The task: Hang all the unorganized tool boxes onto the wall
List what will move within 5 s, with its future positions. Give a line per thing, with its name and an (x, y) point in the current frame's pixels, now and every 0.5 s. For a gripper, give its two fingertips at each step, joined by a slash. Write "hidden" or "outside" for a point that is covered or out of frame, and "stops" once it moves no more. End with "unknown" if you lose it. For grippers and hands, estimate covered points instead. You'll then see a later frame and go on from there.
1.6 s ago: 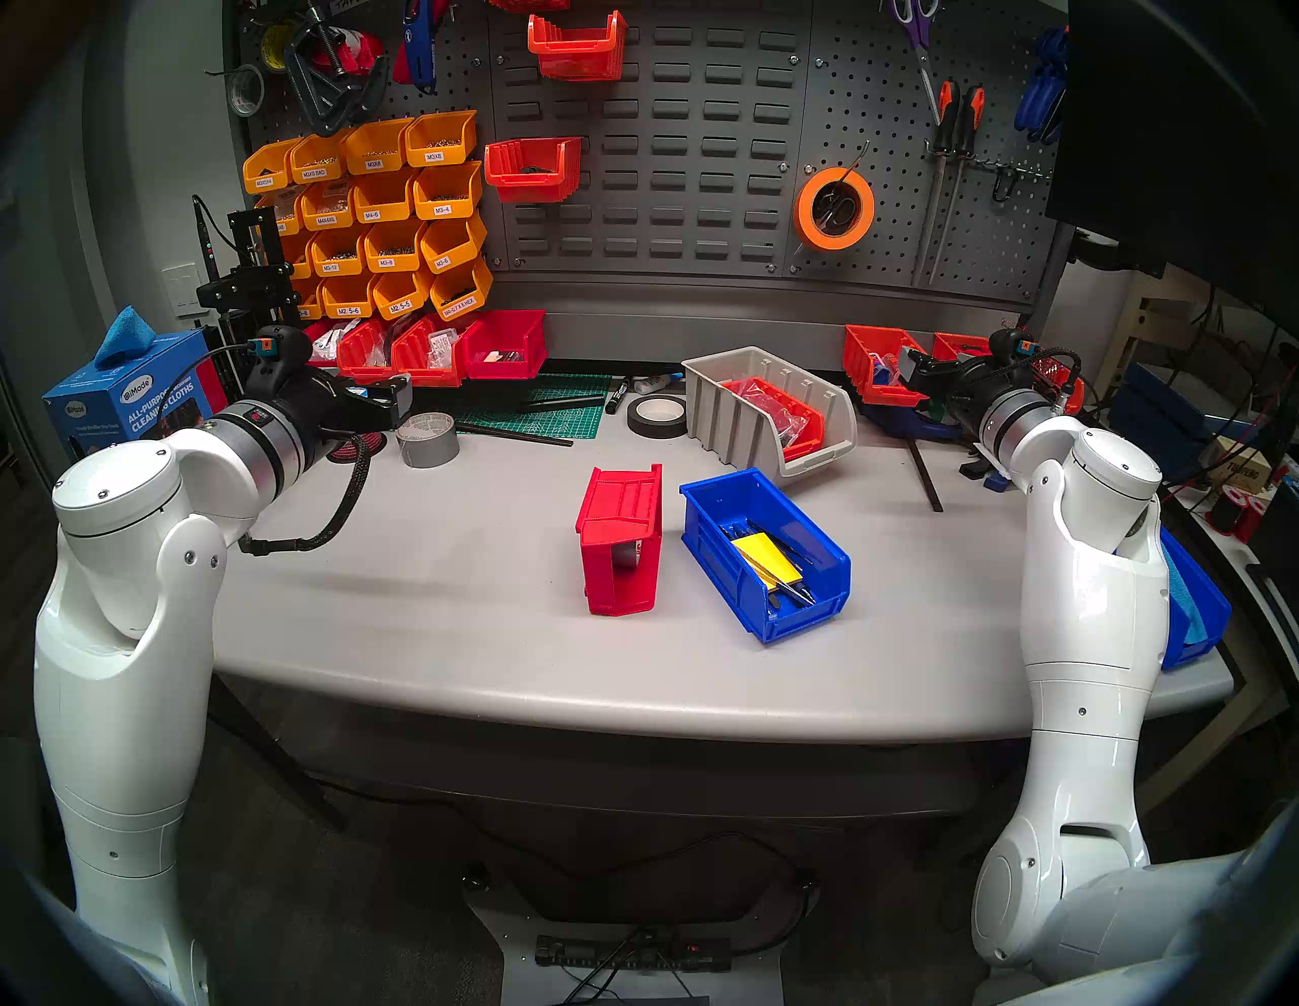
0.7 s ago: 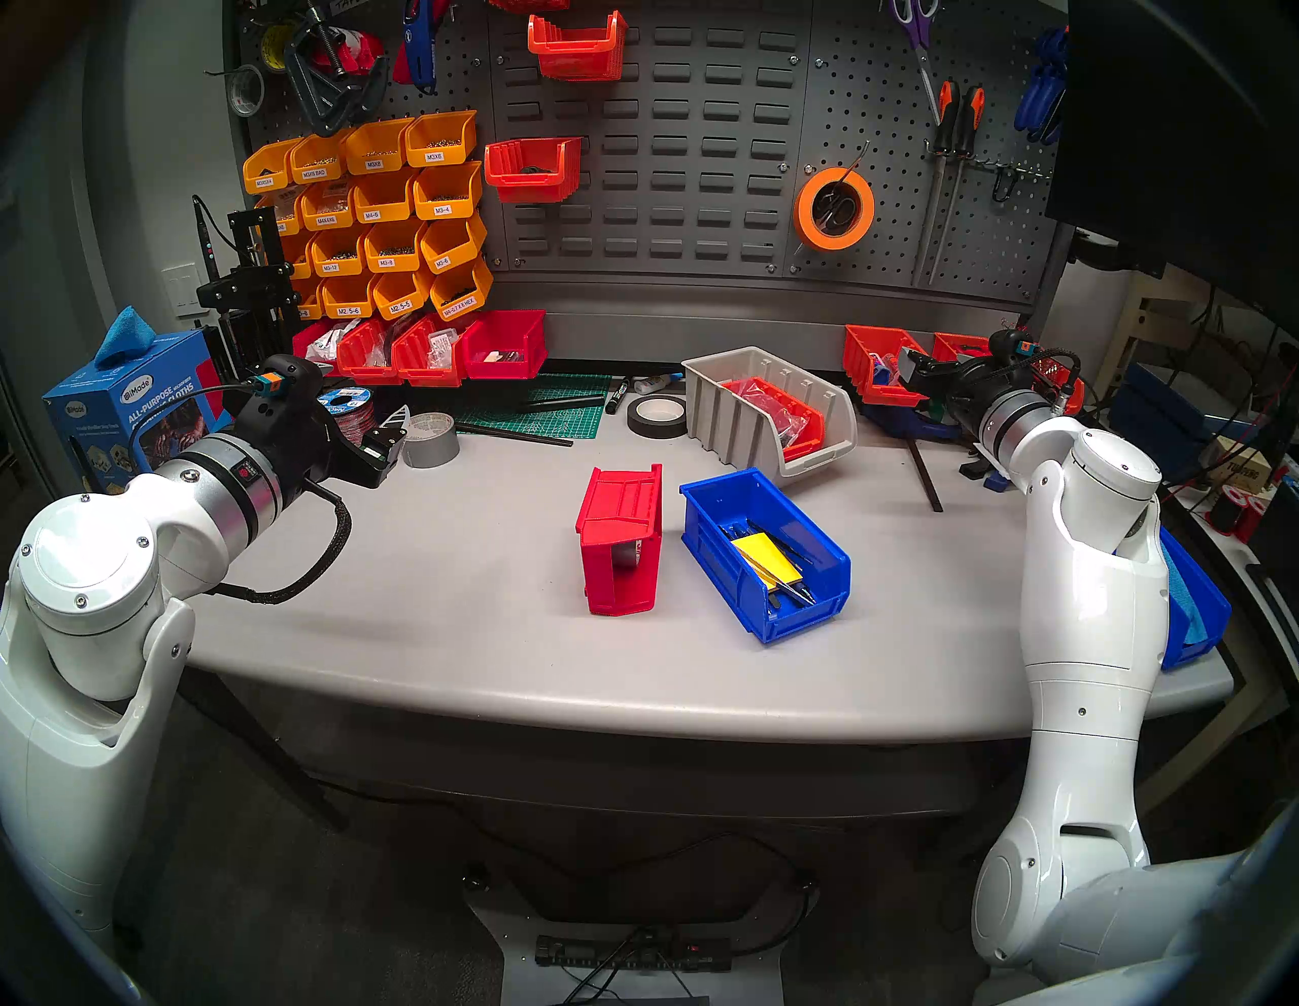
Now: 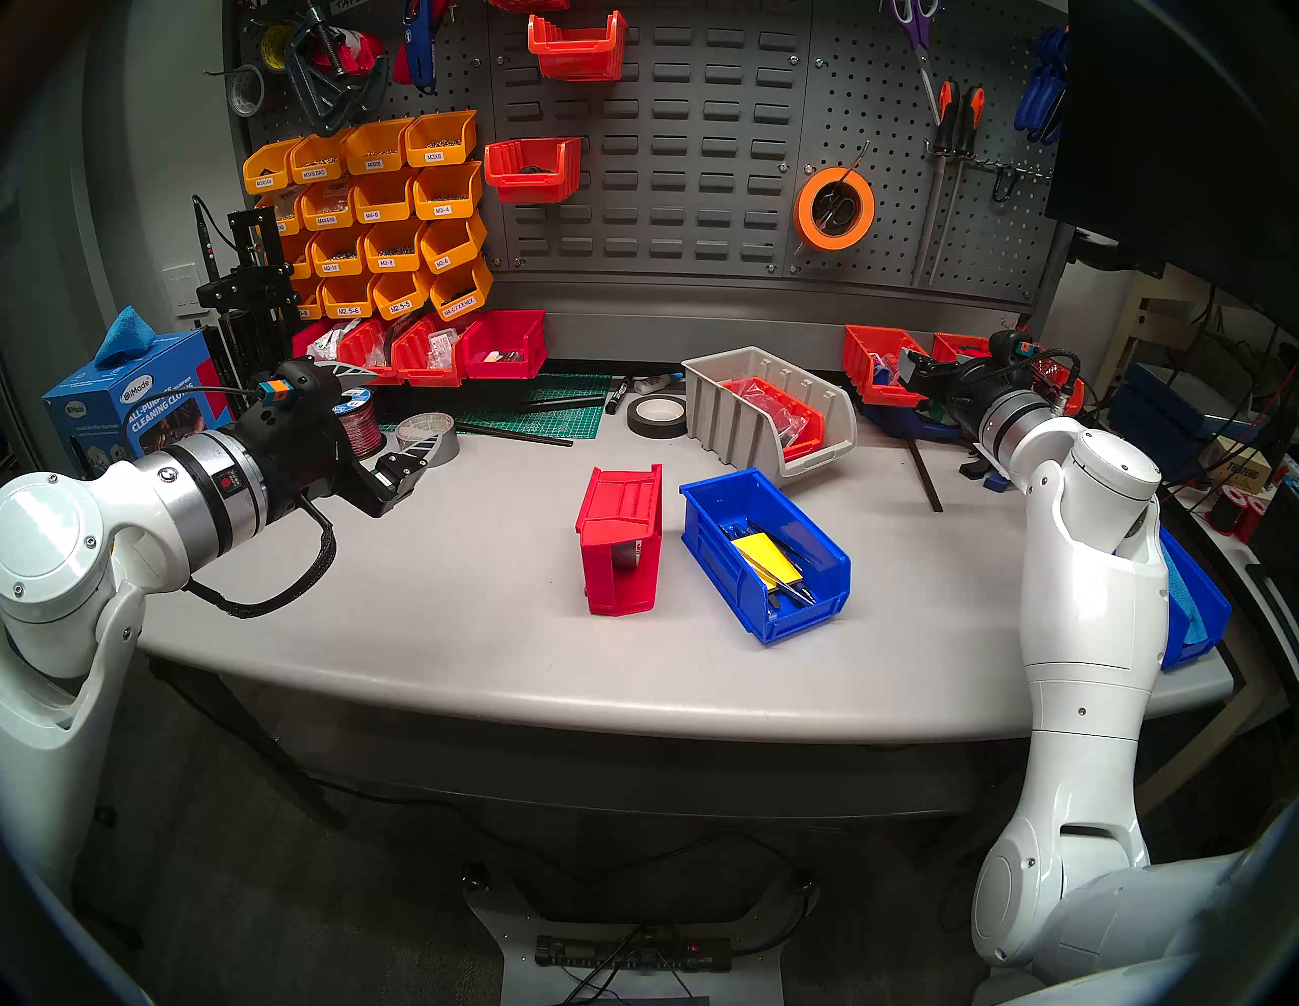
red plastic bin with tape roll: (621, 538) (621, 538) (621, 538) (621, 538) (621, 538) (621, 538) (621, 538) (621, 538) (620, 534) (627, 519) (585, 494)
robot's left gripper: (349, 388)/(415, 450) (396, 409)/(452, 480) (439, 433)/(486, 513) (464, 449)/(507, 534) (505, 476)/(546, 565) (543, 510)/(580, 602) (548, 498)/(587, 584) (556, 498)/(594, 579) (563, 494)/(602, 571) (575, 512)/(590, 540) (544, 506)/(547, 508)

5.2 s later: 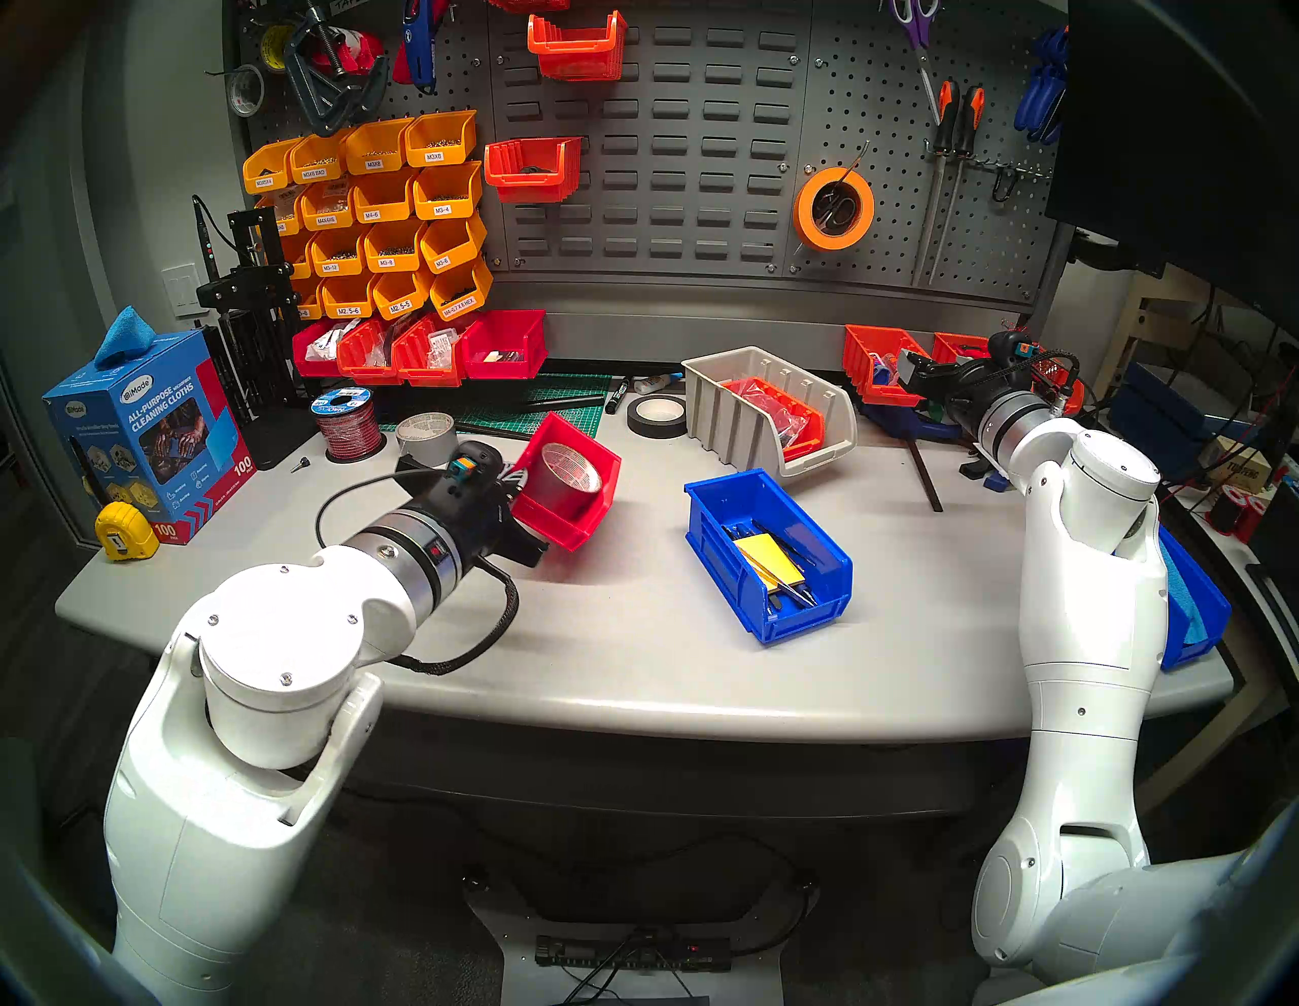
red plastic bin with tape roll: (562, 481) (513, 438) (524, 444) (520, 484) (516, 523) (516, 531) (516, 531) (516, 531) (516, 531) (516, 531) (516, 507)
robot's left gripper: (512, 486)/(514, 488) (453, 455)/(455, 455) (456, 468)/(459, 468) (460, 485)/(476, 486) (434, 481)/(504, 493) (422, 498)/(492, 509) (422, 519)/(490, 531) (414, 527)/(482, 537) (399, 539)/(468, 549) (412, 549)/(481, 560) (449, 546)/(452, 546)

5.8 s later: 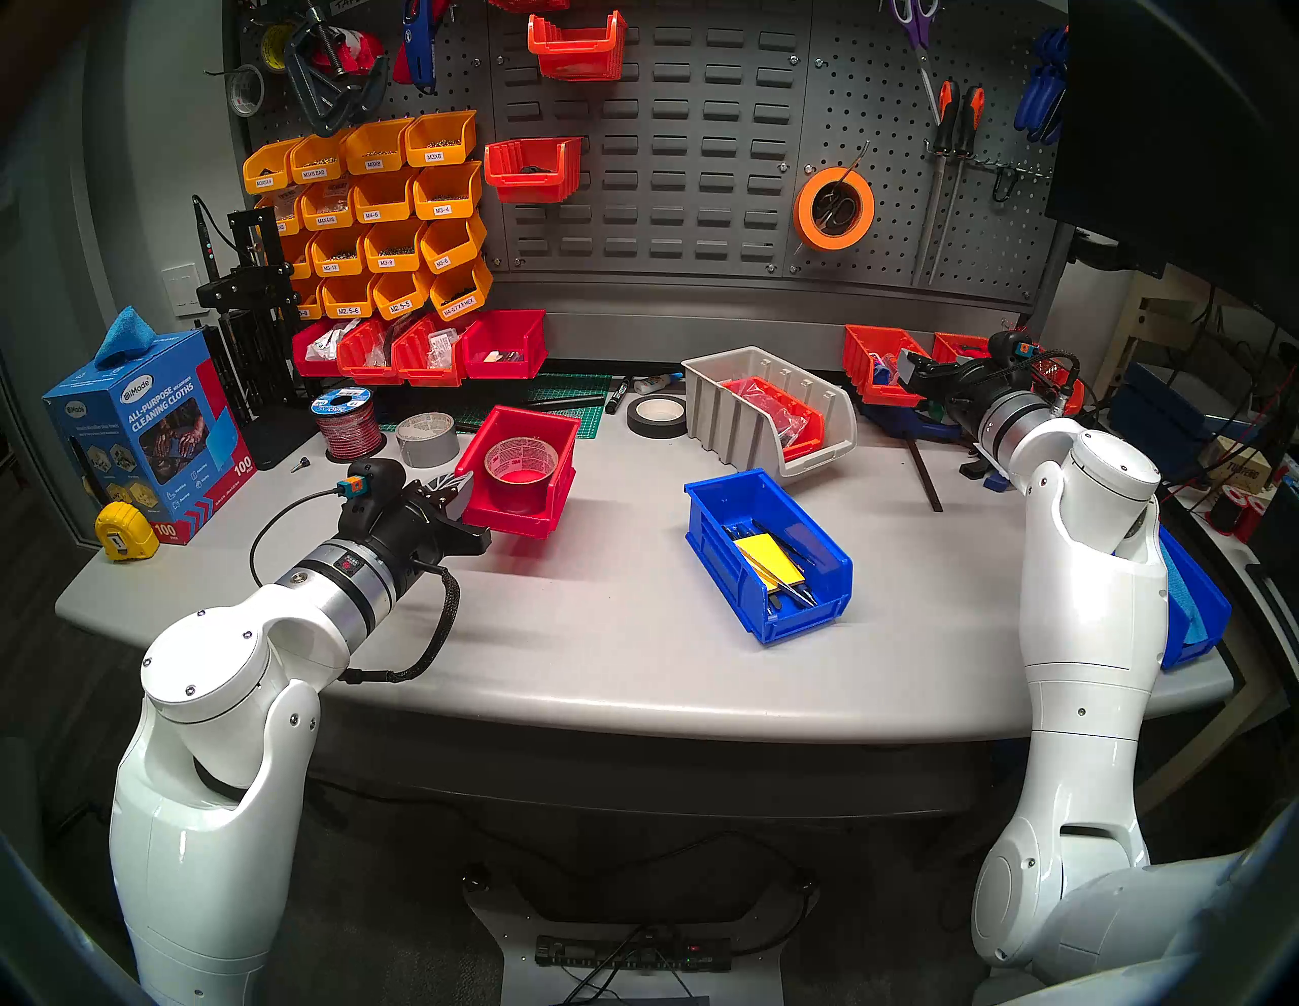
red plastic bin with tape roll: (518, 468) (537, 450) (557, 432) (576, 414) (593, 398) (609, 381) (603, 367) (599, 353) (591, 337) (595, 333) (589, 320)
robot's left gripper: (450, 492)/(452, 493) (481, 481)/(484, 481) (498, 450)/(500, 450) (516, 425)/(519, 426) (537, 407)/(539, 408) (559, 387)/(561, 387) (558, 369)/(560, 370) (557, 353)/(559, 353) (551, 335)/(553, 335) (556, 327)/(558, 327) (548, 299)/(550, 299)

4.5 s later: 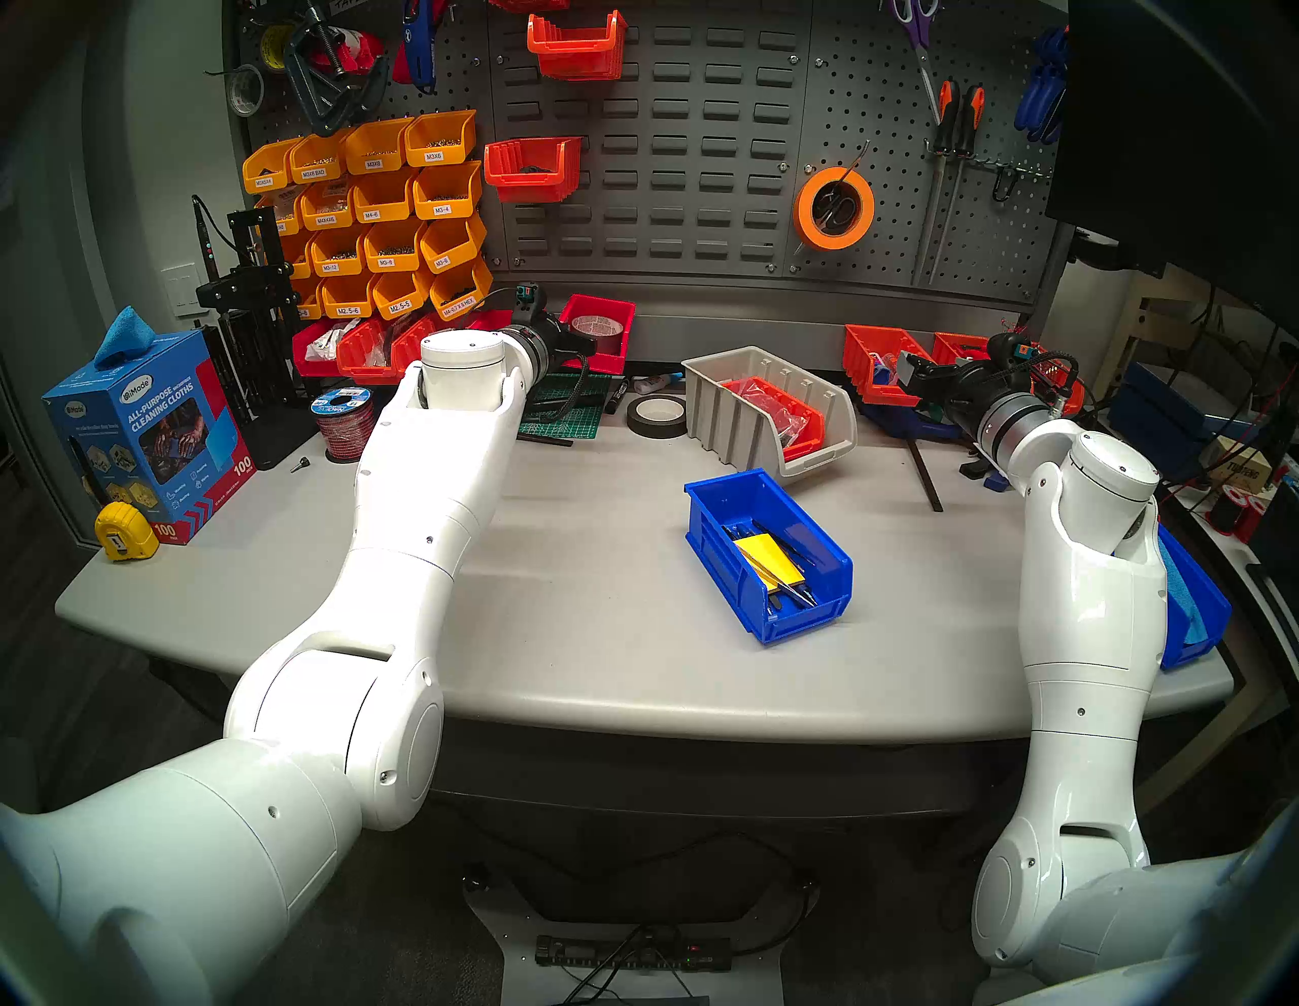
red plastic bin with tape roll: (595, 333) (589, 320) (594, 312) (600, 304) (598, 304) (579, 325) (566, 335) (565, 341) (580, 342) (588, 338) (587, 327)
robot's left gripper: (556, 327)/(558, 327) (548, 299)/(550, 299) (543, 273)/(545, 273) (563, 255)/(566, 255) (557, 264)/(559, 264) (528, 303)/(531, 303) (521, 324)/(523, 324) (523, 328)/(525, 328) (551, 332)/(553, 332) (552, 323)/(555, 323) (552, 314)/(554, 314)

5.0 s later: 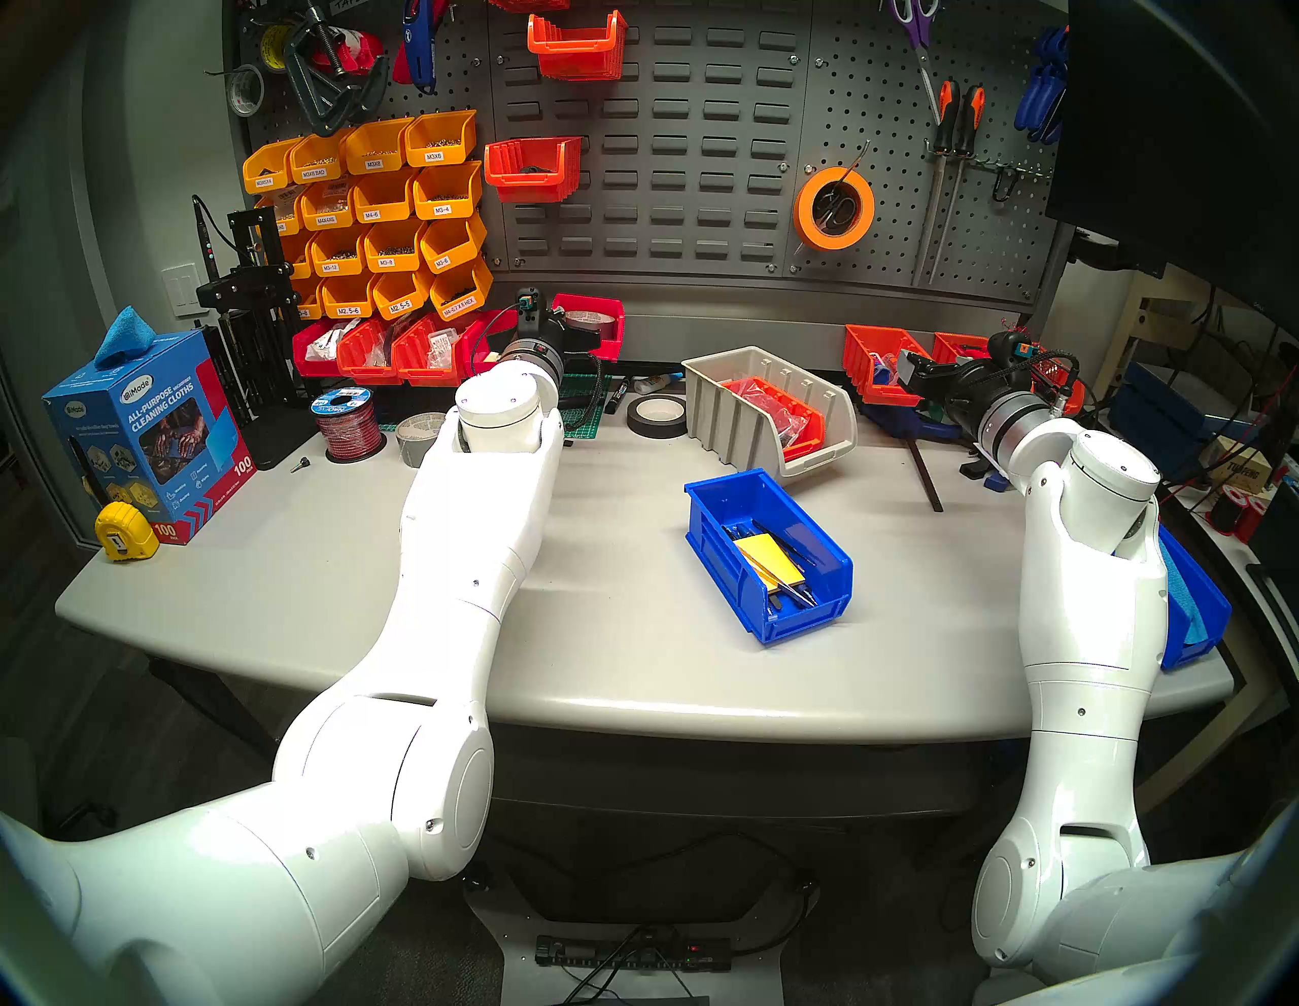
robot's left gripper: (552, 314)/(554, 314) (557, 307)/(559, 307) (562, 309)/(564, 309) (564, 321)/(566, 321) (560, 333)/(562, 333) (565, 341)/(567, 341) (566, 344)/(568, 344) (544, 339)/(597, 344) (530, 324)/(584, 329) (504, 307)/(561, 314) (493, 311)/(552, 320)

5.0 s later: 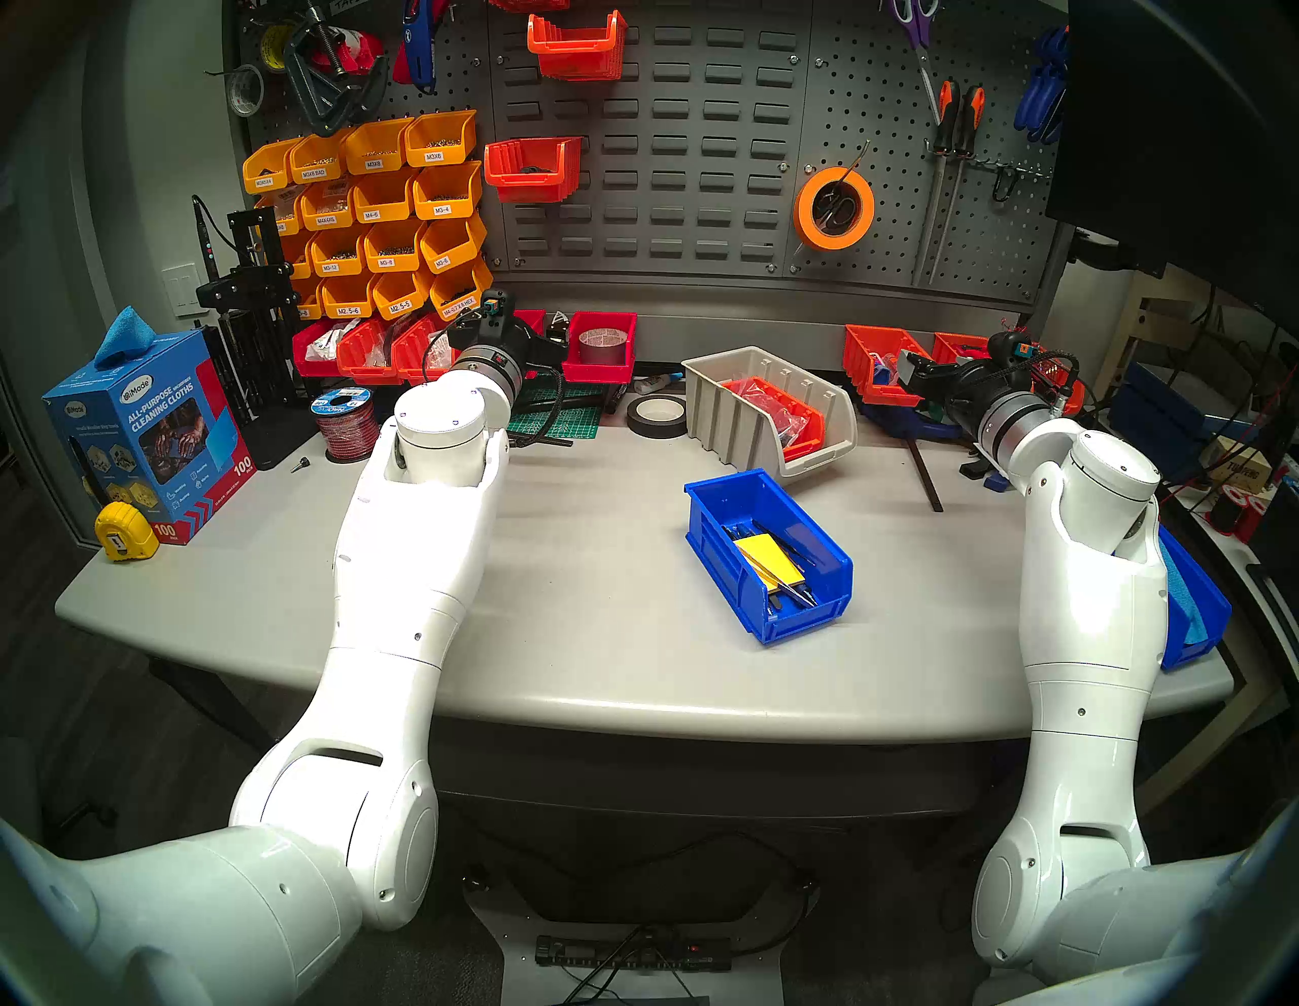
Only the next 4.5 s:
robot's left gripper: (493, 311)/(552, 320) (487, 319)/(549, 329) (481, 337)/(544, 347) stops
robot's right gripper: (971, 366)/(916, 359) (971, 366)/(916, 359) (970, 365)/(915, 359) (967, 364)/(916, 357) (1006, 403)/(959, 399) (970, 445)/(922, 452) (921, 485)/(871, 502) (907, 525)/(850, 541) (908, 507)/(848, 522) (907, 454)/(845, 468)

